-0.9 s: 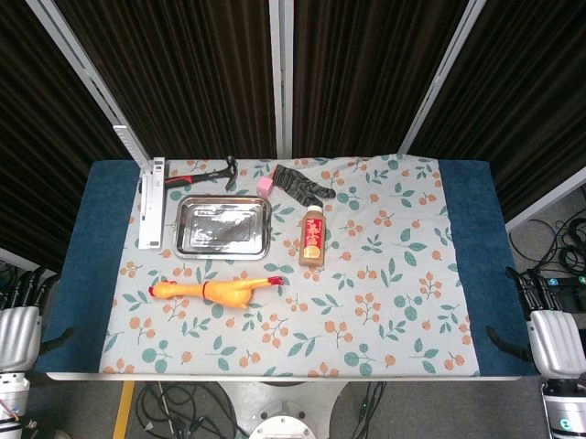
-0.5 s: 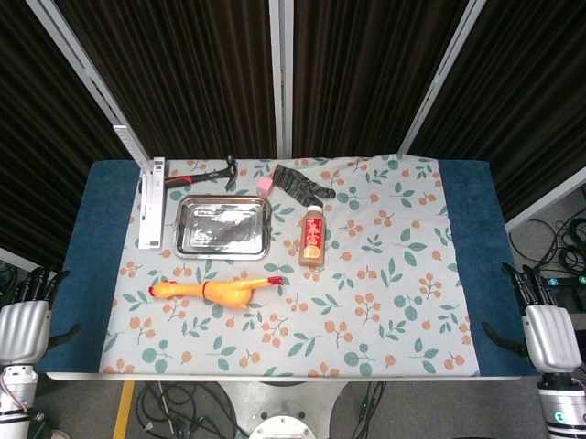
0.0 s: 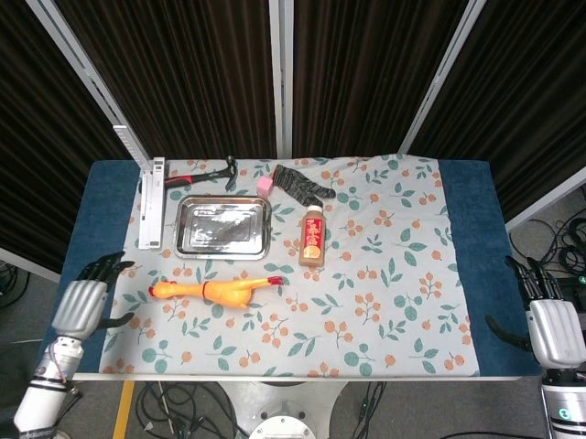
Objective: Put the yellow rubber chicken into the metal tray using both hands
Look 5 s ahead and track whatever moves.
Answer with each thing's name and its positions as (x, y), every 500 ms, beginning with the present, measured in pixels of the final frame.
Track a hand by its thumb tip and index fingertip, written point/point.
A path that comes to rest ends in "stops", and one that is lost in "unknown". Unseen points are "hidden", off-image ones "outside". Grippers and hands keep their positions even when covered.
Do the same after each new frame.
yellow rubber chicken: (219, 291) (219, 291) (219, 291) (219, 289) (226, 280) (252, 281) (277, 276) (278, 277) (273, 278) stops
left robot hand: (133, 315)/(134, 263) (186, 314)/(194, 272) (195, 302)/(201, 274) (194, 297)/(196, 281) (200, 295)/(196, 282) (224, 295)/(216, 284) (247, 288)/(239, 276) stops
right robot hand: (487, 316)/(506, 257) (492, 316)/(512, 257) (496, 316)/(518, 258) (496, 317)/(517, 259) (481, 317)/(498, 258) (416, 309)/(410, 246) (340, 295)/(306, 238) (308, 293)/(273, 245) (302, 290)/(277, 258) (301, 293)/(275, 261) (306, 288)/(275, 242)

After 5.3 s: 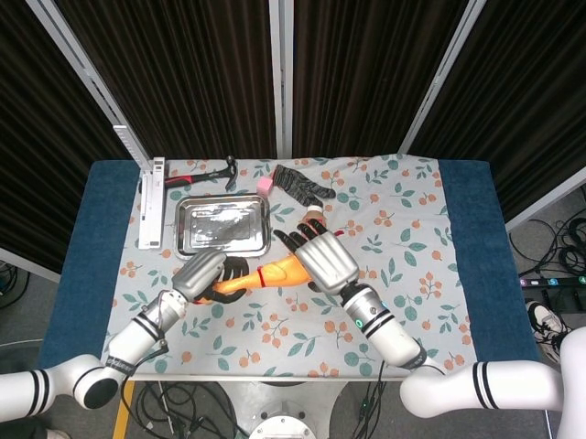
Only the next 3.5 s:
yellow rubber chicken: (274, 273) (272, 282) (272, 282) (260, 266) (236, 240) (225, 214) (222, 227) (221, 230)
left robot hand: (245, 290)/(237, 278) (241, 287)/(234, 276) (238, 287)/(231, 275) (225, 278)/(217, 266) (205, 255)/(195, 243) (197, 234)/(188, 221) (196, 241)/(187, 201) (146, 267)/(136, 216)
right robot hand: (309, 284)/(275, 231) (298, 298)/(279, 268) (301, 301)/(279, 262) (327, 292)/(300, 236) (381, 293)/(365, 229) (461, 307)/(470, 238) (479, 312)/(492, 243) (479, 317)/(489, 252)

